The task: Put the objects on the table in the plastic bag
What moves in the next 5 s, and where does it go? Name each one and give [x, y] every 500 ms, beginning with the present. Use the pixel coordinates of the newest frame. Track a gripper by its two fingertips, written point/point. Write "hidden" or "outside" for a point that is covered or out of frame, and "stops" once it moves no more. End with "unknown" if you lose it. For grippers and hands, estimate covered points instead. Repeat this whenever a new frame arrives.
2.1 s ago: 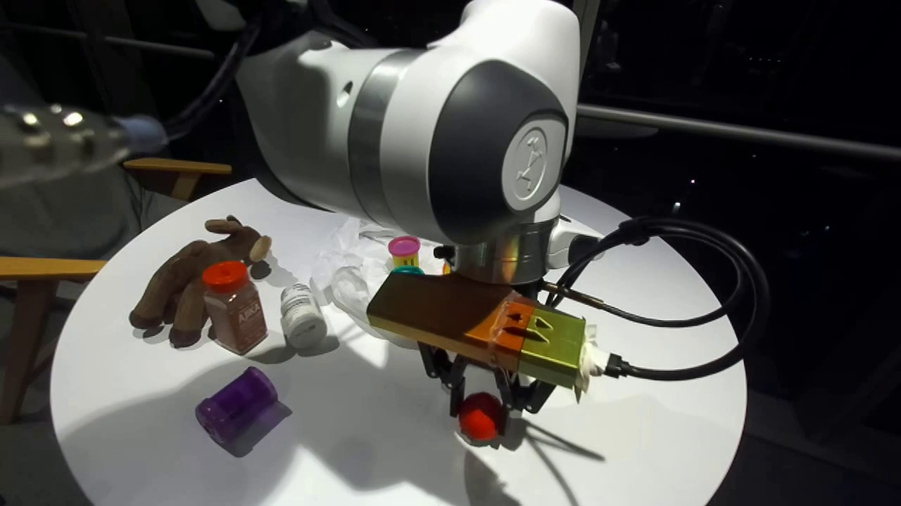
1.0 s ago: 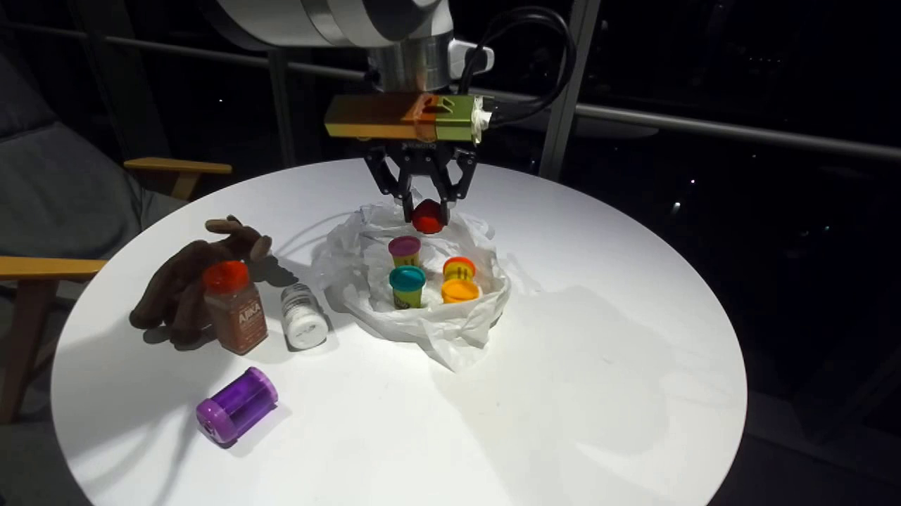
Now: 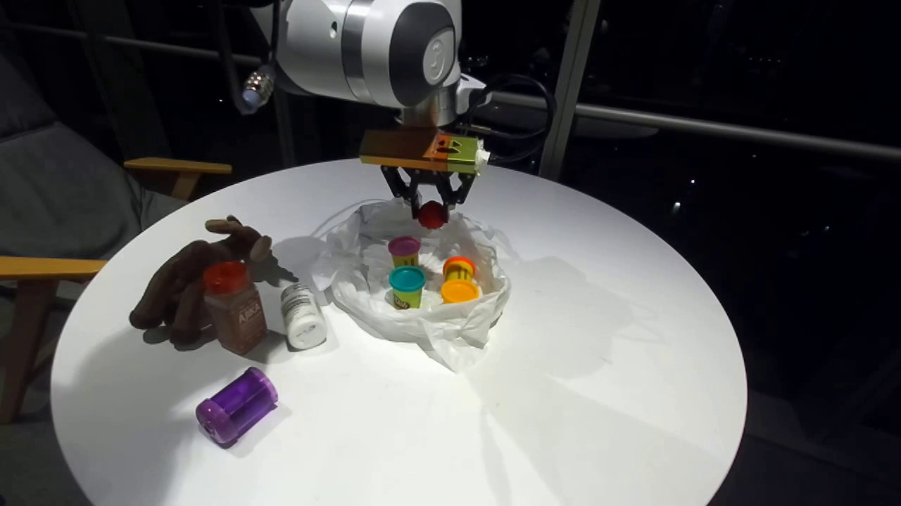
red toy strawberry: [432, 215] [424, 242] stops
purple plastic cylinder toy: [237, 405] [237, 405] [237, 405] [237, 405] [237, 405] [237, 405] [237, 405] [237, 405] [251, 410] [317, 297] [371, 197]
gripper: [443, 220]/[419, 218] [456, 228]/[414, 223] [458, 197]/[401, 184] [430, 207]/[363, 180] [333, 364]/[263, 323] [260, 400]/[188, 374] [270, 426]/[195, 409] [282, 410]/[219, 395] [287, 409]/[254, 400] [345, 277]/[316, 272] [405, 201]/[378, 196]

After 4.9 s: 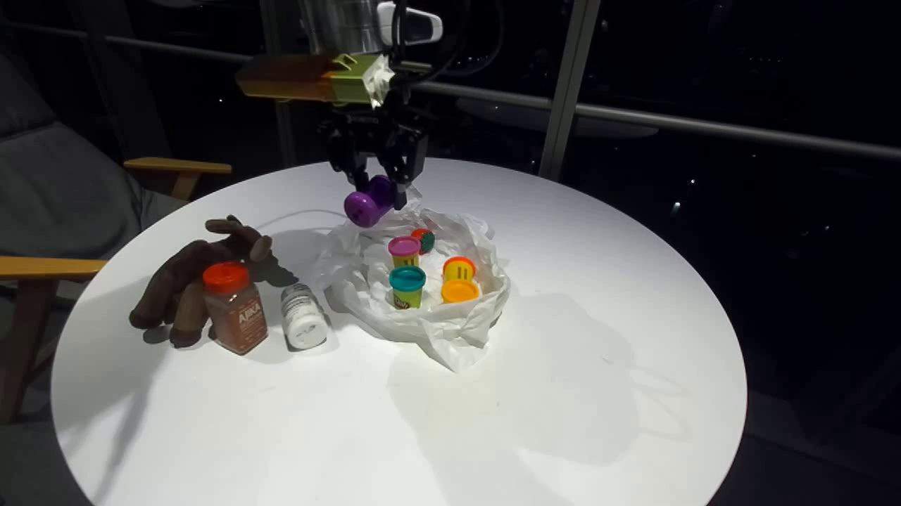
purple plastic cylinder toy: [370, 201] [373, 188] [367, 215] [363, 245] stops
gripper: [398, 208]/[370, 204] [395, 196]/[372, 187] [384, 231]/[363, 220] [386, 220]/[347, 198] [404, 192]/[357, 172] [350, 212]/[297, 193] [277, 247]/[220, 228] [254, 267]/[197, 242] [258, 292]/[201, 262] [250, 302]/[192, 268] [243, 304]/[196, 280]

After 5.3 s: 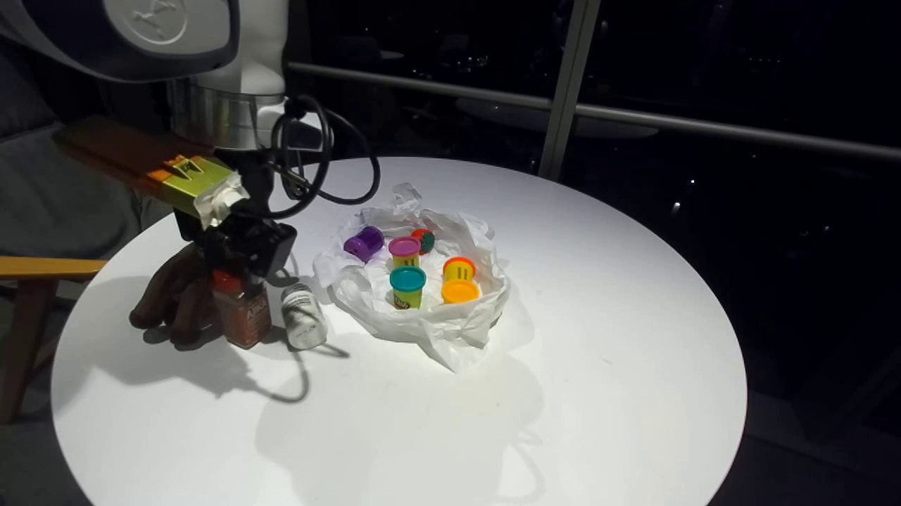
spice jar with red lid: [241, 302] [278, 290] [288, 285] [287, 285] [287, 285] [287, 285] [287, 285] [287, 285] [287, 285] [313, 252] [356, 196]
white pill bottle: [303, 316] [327, 312] [332, 312] [331, 312] [331, 312] [331, 312] [331, 312] [331, 312] [331, 312] [325, 312] [316, 312]
gripper: [250, 294]/[220, 280] [282, 274]/[252, 264] [382, 153]/[353, 150] [402, 184]/[362, 175] [400, 188]/[350, 176] [393, 184]/[329, 176] [322, 193]/[254, 186] [310, 231]/[237, 225] [318, 254]/[246, 248] [310, 271]/[270, 268] [323, 244]/[291, 242]

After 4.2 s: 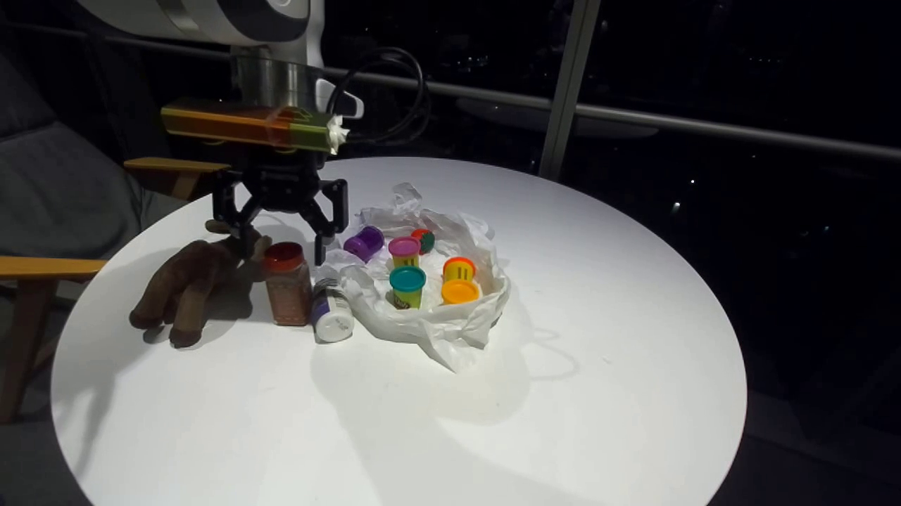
spice jar with red lid: [287, 285] [330, 230] [373, 174] [440, 167] [463, 191] [450, 211] [436, 227] [441, 238] stops
white pill bottle: [331, 312] [321, 312] [312, 312] [306, 312] [309, 312] stops
gripper: [320, 263]/[253, 258] [309, 270]/[276, 268] [355, 185]/[324, 186] [460, 131]/[432, 136] [485, 184]/[458, 186] [461, 197]/[435, 195] [446, 218]/[421, 215] [454, 226]/[430, 222] [474, 218]/[435, 210] [465, 174]/[413, 165] [358, 190]/[298, 186]

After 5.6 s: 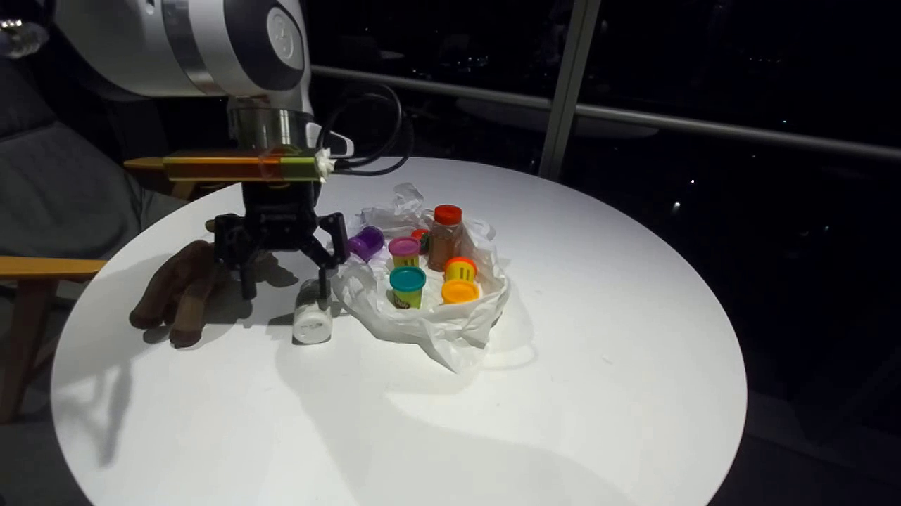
white pill bottle: [313, 312] [311, 312] [314, 294] [317, 275] [324, 252] [356, 220] [375, 250] [377, 241] [380, 247] [381, 256] [381, 256]
gripper: [325, 297]/[255, 299] [336, 313]/[267, 320] [358, 312]/[302, 322] [346, 313]/[314, 318] [338, 255]/[304, 258] [379, 229]/[348, 231] [392, 256]/[365, 255] [393, 238]/[367, 236] [403, 242]/[362, 238] [412, 209]/[361, 205] [339, 193]/[288, 190]

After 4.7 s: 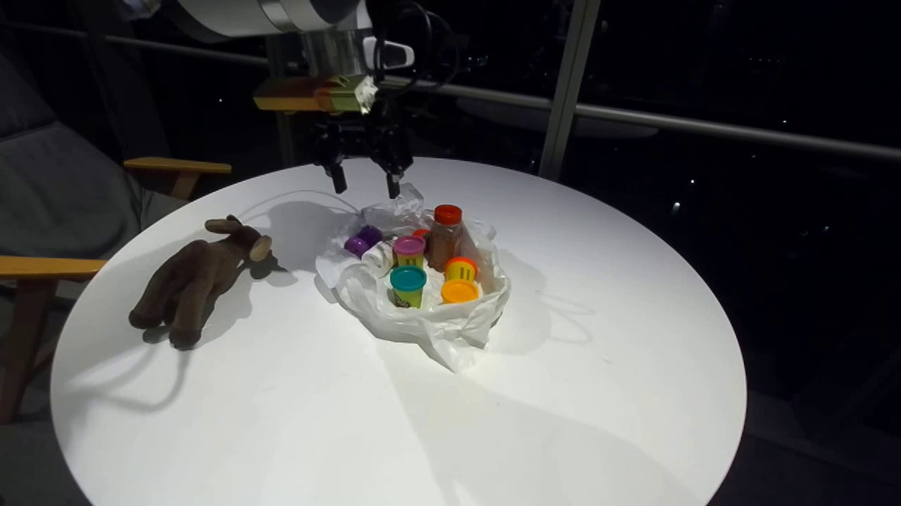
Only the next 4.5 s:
brown plush animal: [197, 280] [197, 280] [197, 280] [197, 280] [197, 280] [226, 263] [304, 228] [356, 215] [353, 209] [372, 237]
gripper: [395, 196]/[345, 193] [283, 205]/[229, 198] [232, 238]/[166, 228] [223, 264]/[150, 252] [239, 272]/[185, 269] [238, 257]/[227, 257] [316, 206]/[306, 206] [368, 210]/[360, 210] [362, 202]/[354, 202] [379, 230]/[371, 231]

